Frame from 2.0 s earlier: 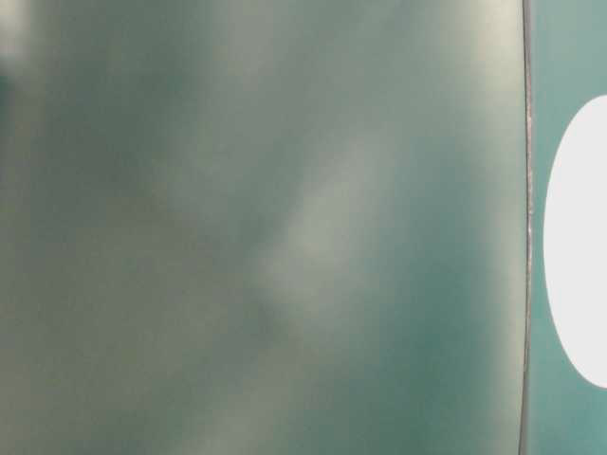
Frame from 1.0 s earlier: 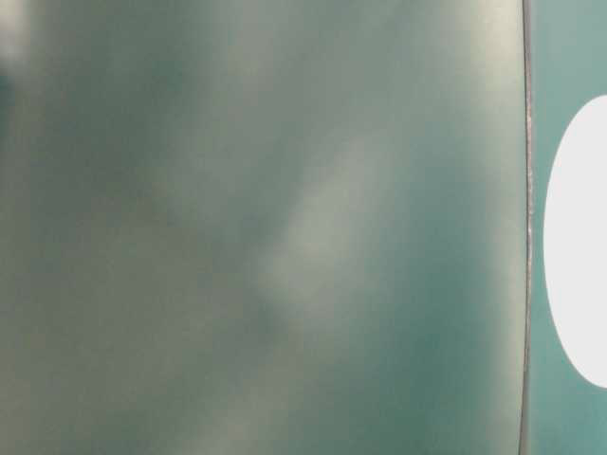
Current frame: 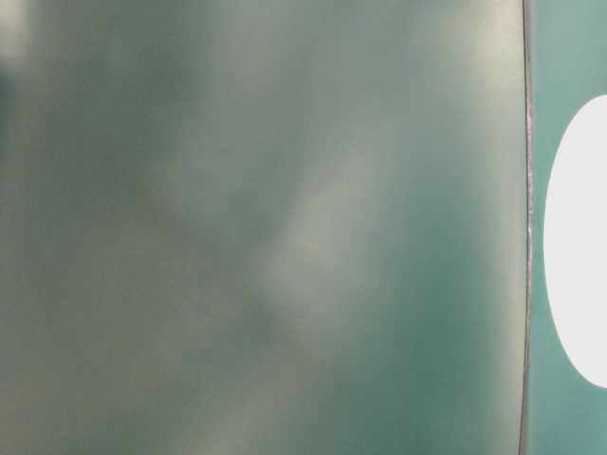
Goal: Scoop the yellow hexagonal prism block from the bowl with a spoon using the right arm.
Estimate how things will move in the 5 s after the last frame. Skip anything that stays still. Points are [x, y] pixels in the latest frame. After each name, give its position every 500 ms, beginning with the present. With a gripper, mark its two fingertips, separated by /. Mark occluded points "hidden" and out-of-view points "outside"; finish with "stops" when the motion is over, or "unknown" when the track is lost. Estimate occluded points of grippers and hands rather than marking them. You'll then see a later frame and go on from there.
red spoon: hidden hidden hidden hidden hidden hidden hidden hidden [499, 45] [471, 68] [483, 87]
robot's right gripper: outside outside outside outside outside outside outside outside outside [422, 16]/[422, 35] [415, 55]/[420, 68]

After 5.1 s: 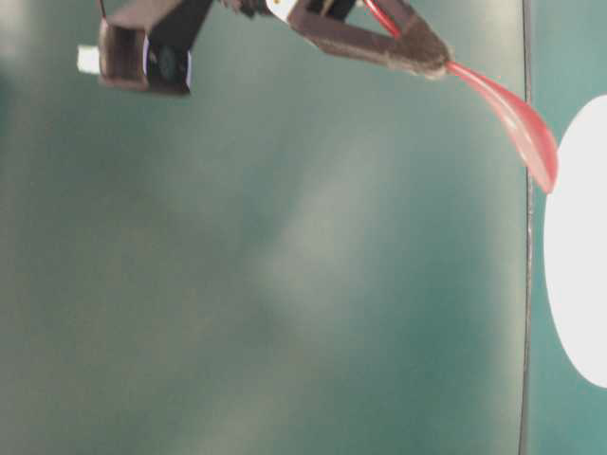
red spoon: [486, 91] [511, 120] [538, 130] [568, 121] [593, 133] [596, 158] [595, 176] [599, 192] [602, 191] [587, 201] [546, 221]
robot's right gripper: [429, 61]/[433, 73] [476, 96]/[475, 108] [491, 107]/[485, 110] [542, 100]/[530, 102] [572, 118]/[557, 118] [592, 159]/[574, 153] [601, 191]/[582, 182] [598, 211]/[580, 199] [604, 212]/[586, 200] [574, 212]/[559, 200] [520, 209]/[512, 199]

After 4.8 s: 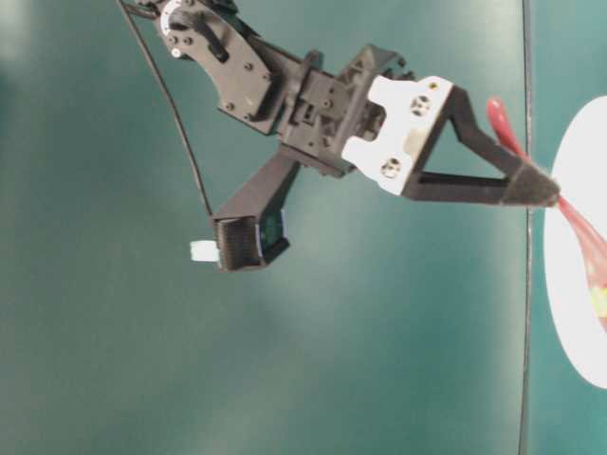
red spoon: [568, 214] [513, 232] [468, 218] [440, 207] [440, 206] [440, 206] [440, 206] [441, 206] [443, 206] [461, 202] [461, 202]
yellow hexagonal prism block: [602, 301] [539, 300] [494, 287] [466, 279] [465, 278] [466, 278] [466, 277] [467, 277] [469, 277] hidden hidden
robot's right gripper: [544, 212]/[534, 201] [474, 207]/[472, 197] [424, 191]/[427, 184] [400, 181]/[406, 175] stops

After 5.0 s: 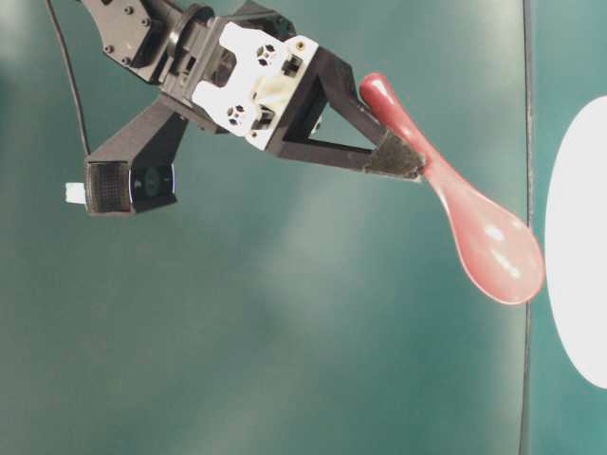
red spoon: [461, 202] [481, 178] [541, 95] [526, 52] hidden hidden hidden hidden hidden hidden hidden
robot's right gripper: [403, 178]/[407, 175] [409, 174]/[410, 171] [493, 77]/[489, 78] outside outside outside outside outside outside outside outside

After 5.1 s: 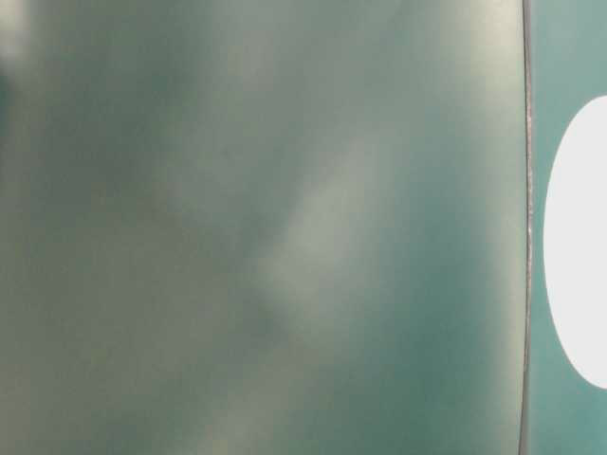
red spoon: hidden hidden hidden hidden [550, 17] [456, 27] [389, 50] [445, 95] [523, 136] [574, 137] [590, 142]
robot's right gripper: outside outside outside outside outside outside outside/[344, 18] [399, 63]/[397, 81] [480, 117]/[471, 132] [537, 125]/[522, 139] [560, 139]/[542, 150]

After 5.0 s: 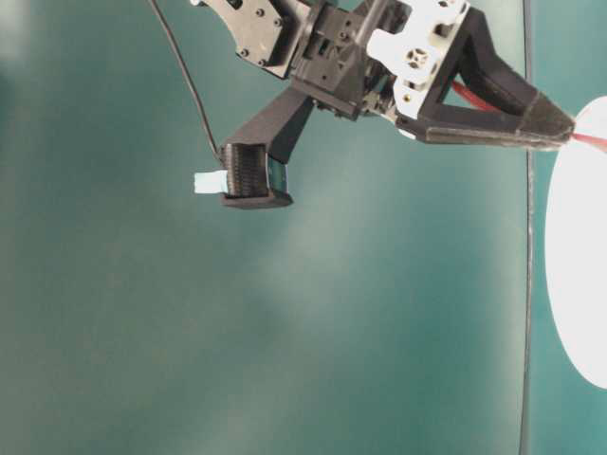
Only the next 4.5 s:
red spoon: [590, 142] [597, 156] [601, 181] [604, 194] [605, 187] [605, 183] [516, 203] [458, 207] [420, 202] [382, 196]
yellow hexagonal prism block: hidden hidden hidden hidden hidden hidden [498, 284] [473, 281] [433, 277] [394, 272]
robot's right gripper: [560, 139]/[542, 150] [579, 157]/[558, 165] [592, 180]/[568, 185] [591, 195]/[566, 197] outside/[587, 196] outside/[594, 192] [534, 184]/[515, 191] [361, 163]/[357, 175] [337, 157]/[335, 171] [337, 157]/[335, 171]

